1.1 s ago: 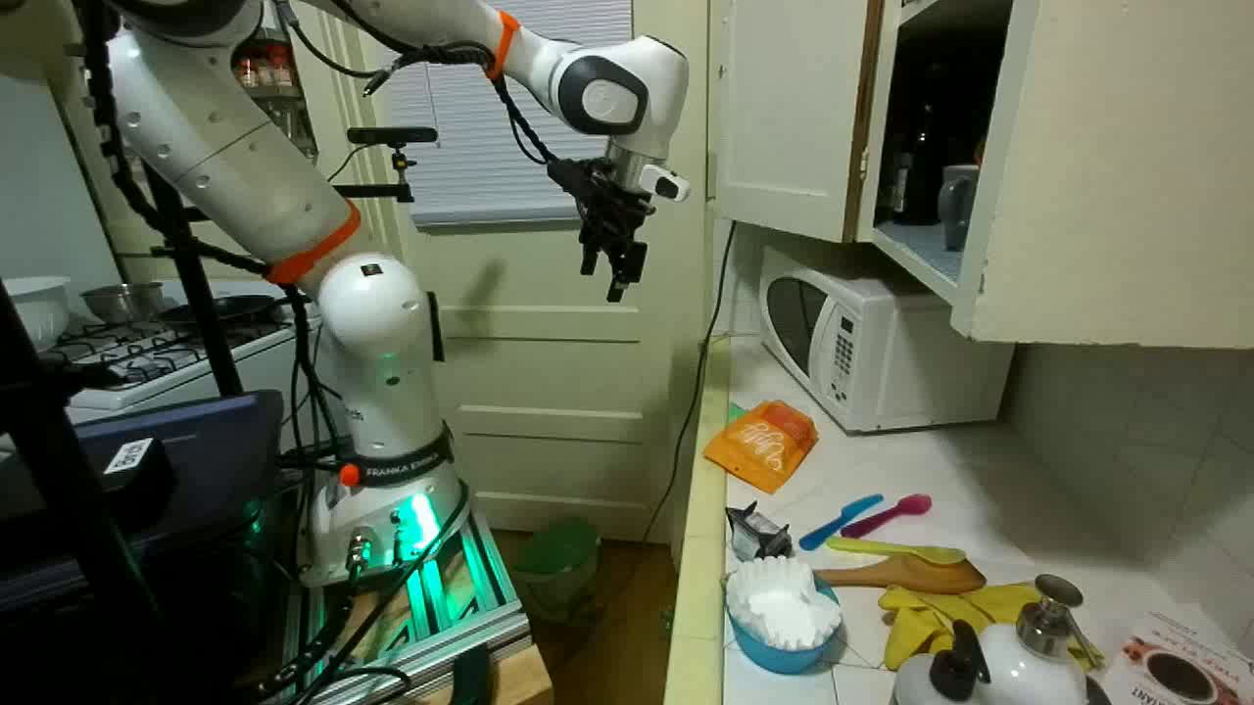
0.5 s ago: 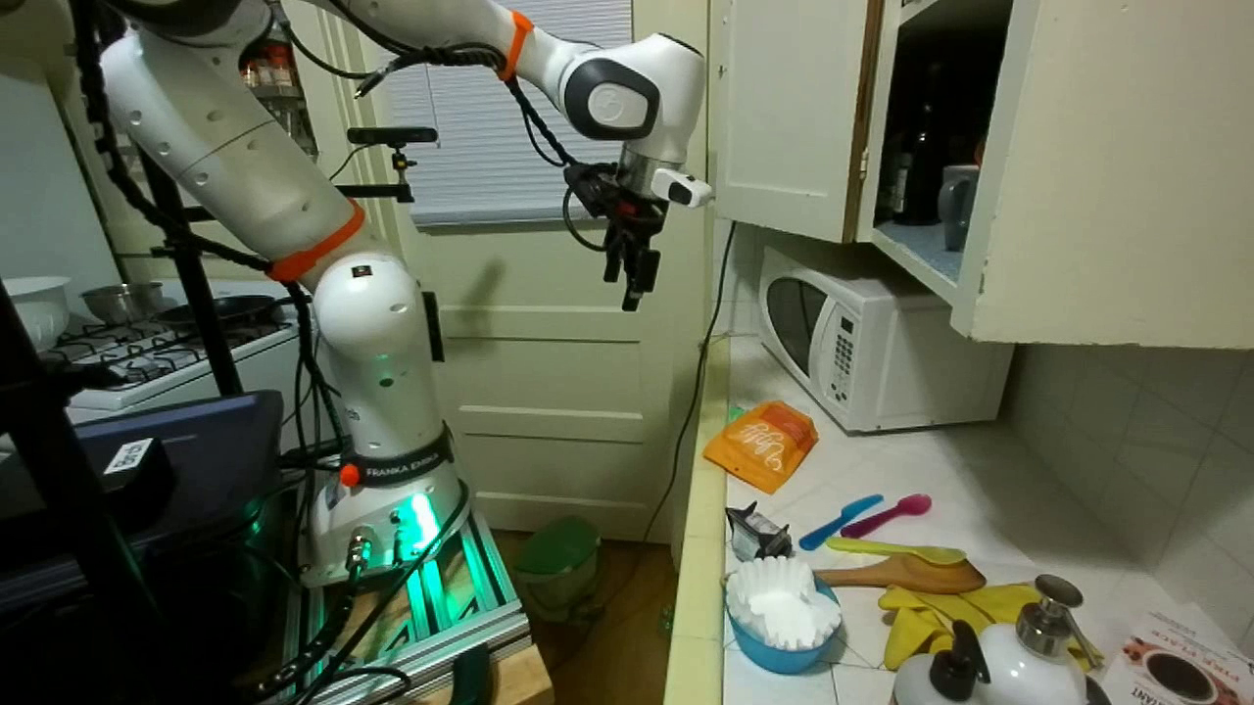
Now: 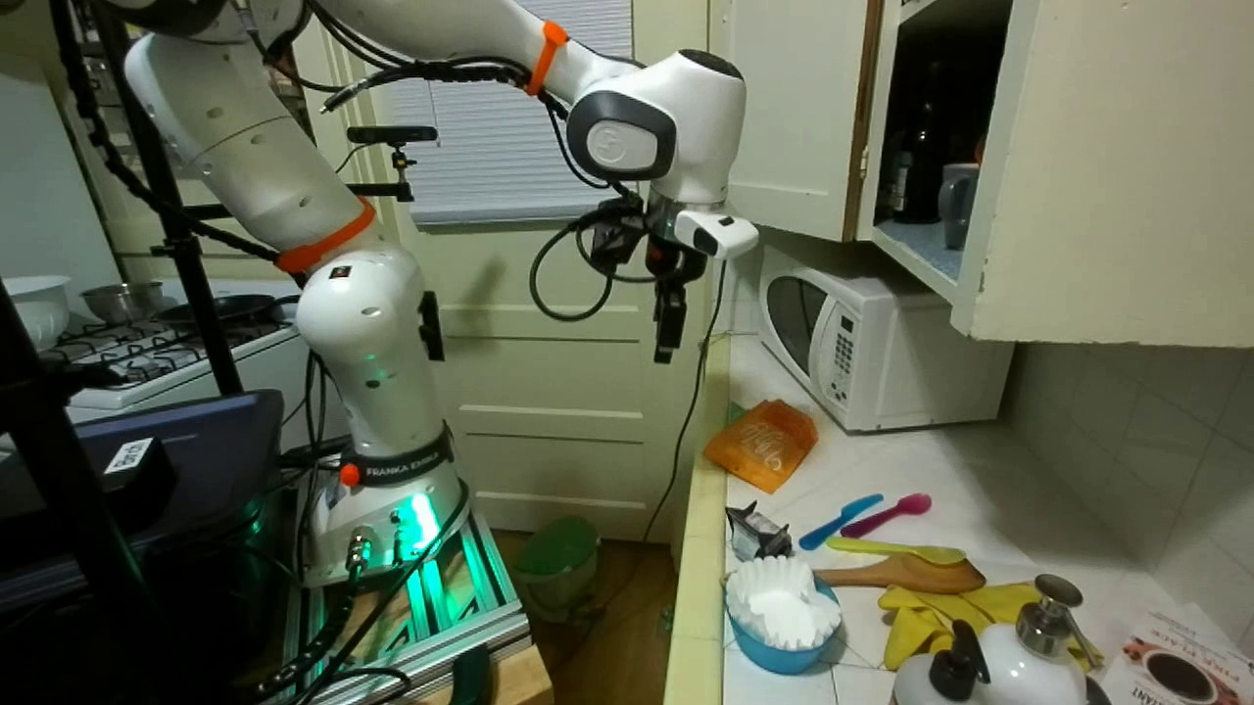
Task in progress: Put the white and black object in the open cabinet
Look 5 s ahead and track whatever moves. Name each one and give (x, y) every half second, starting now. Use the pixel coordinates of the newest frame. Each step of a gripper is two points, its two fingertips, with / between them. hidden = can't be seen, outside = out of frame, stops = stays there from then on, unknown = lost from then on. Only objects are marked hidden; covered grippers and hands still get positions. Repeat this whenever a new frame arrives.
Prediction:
white and black packet: (756, 537) (756, 537) (756, 537) (756, 537) (756, 537) (759, 537) (766, 537) (760, 446) (755, 355) (734, 249) (734, 188)
gripper: (662, 364)/(660, 327) (677, 436)/(689, 390) (702, 455)/(724, 408) (706, 544)/(752, 499) (715, 548)/(766, 510) (739, 550)/(771, 527) (768, 537)/(778, 530) (755, 472)/(757, 468) (769, 366)/(770, 362) (734, 211)/(733, 208) (739, 197)/(737, 195)

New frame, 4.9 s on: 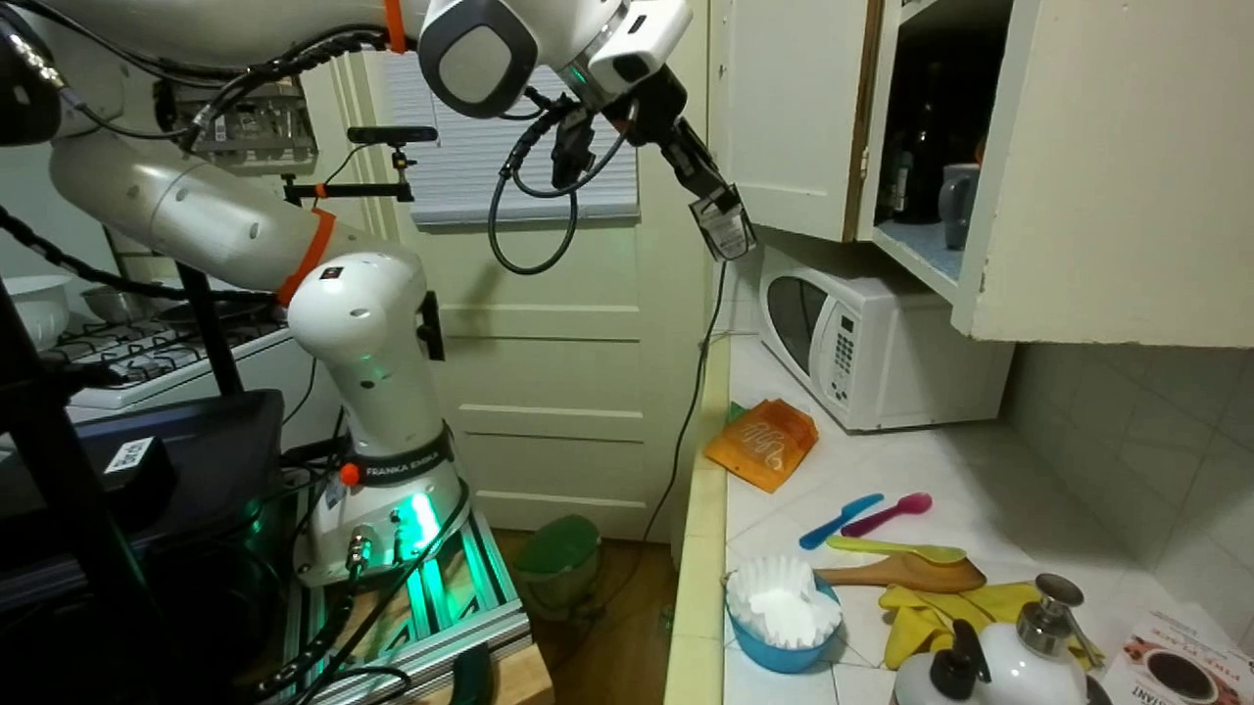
white and black packet: (723, 223) (763, 89) hidden hidden hidden hidden hidden hidden hidden hidden hidden
gripper: (731, 210)/(730, 208) (769, 70)/(766, 69) outside outside outside outside outside outside outside outside outside

